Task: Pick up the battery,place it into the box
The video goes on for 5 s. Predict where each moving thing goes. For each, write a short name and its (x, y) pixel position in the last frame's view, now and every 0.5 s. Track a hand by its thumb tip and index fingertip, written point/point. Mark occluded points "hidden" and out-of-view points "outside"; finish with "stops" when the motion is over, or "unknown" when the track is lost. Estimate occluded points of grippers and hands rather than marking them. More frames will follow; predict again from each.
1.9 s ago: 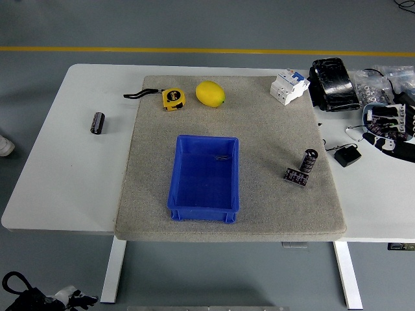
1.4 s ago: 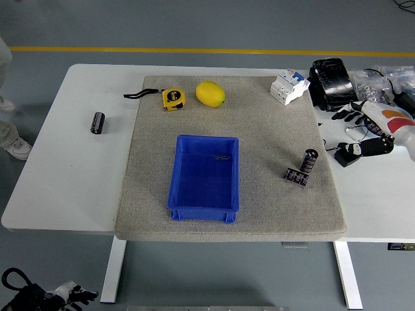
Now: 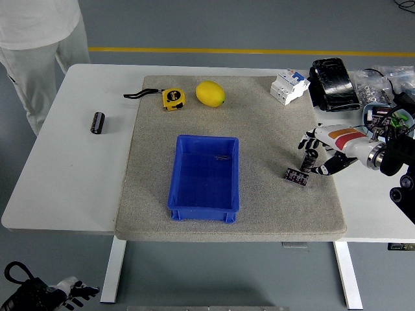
black cylindrical battery: (309, 161) (309, 161) (309, 160) (309, 157) (301, 144) (270, 130) (225, 138) (209, 168) (207, 178) stops
left robot hand: (89, 299)/(100, 290) (90, 299)/(101, 290) (89, 299)/(100, 290) (87, 300)/(98, 291) (85, 301)/(95, 292) (82, 302)/(92, 293) (79, 301)/(90, 293) (78, 299)/(89, 291) (76, 302)/(88, 293) stops
right robot hand: (311, 170)/(298, 148) (311, 167)/(300, 153) (311, 165)/(301, 153) (312, 162)/(302, 151) (305, 149)/(294, 139) (275, 135)/(263, 126) (230, 142)/(216, 136) (216, 170)/(185, 144) (247, 162)/(214, 120) (284, 163)/(269, 126) (296, 175)/(286, 145)

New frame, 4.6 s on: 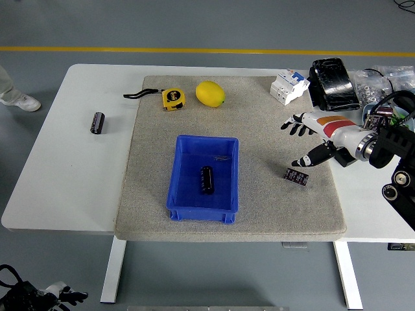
black cylindrical battery: (296, 177) (296, 177) (296, 177) (296, 177) (296, 177) (296, 177) (297, 175) (300, 172) (302, 171) (306, 170) (303, 163)
right robot hand: (292, 164)/(281, 128) (297, 178)/(288, 150) (297, 185)/(296, 159) (294, 188)/(298, 165) (291, 188)/(297, 168) (287, 187)/(296, 170) (287, 183)/(296, 169) (291, 180)/(296, 166) (295, 179)/(297, 165) (300, 178)/(298, 163) (300, 172)/(296, 154)

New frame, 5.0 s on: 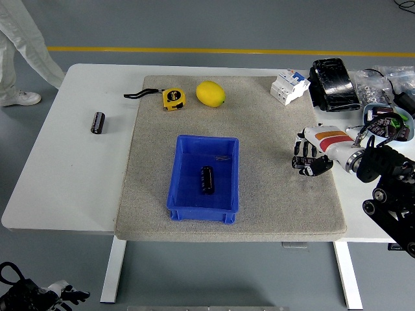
black cylindrical battery: (207, 179) (207, 179) (207, 179) (207, 179) (207, 179) (221, 178) (207, 178) (215, 179) (209, 178) stops
black cylindrical battery: (303, 163) (296, 155) (282, 145) (238, 135) (196, 154) (193, 167) (189, 168) stops
left robot hand: (78, 303)/(90, 294) (77, 303)/(89, 294) (75, 302)/(87, 293) (74, 302)/(85, 292) (72, 302)/(84, 293) (71, 305)/(83, 296) (74, 305)/(86, 296) (77, 308)/(88, 299) (78, 310)/(90, 301) (80, 310)/(91, 306) (80, 310)/(92, 309)
right robot hand: (300, 172)/(296, 154) (293, 164)/(288, 145) (279, 153)/(273, 134) (237, 144)/(228, 125) (199, 163)/(184, 142) (209, 139)/(191, 89) (265, 98)/(260, 43) (322, 94)/(333, 54) (374, 99)/(379, 57) (399, 122)/(395, 70) (404, 139)/(397, 82)

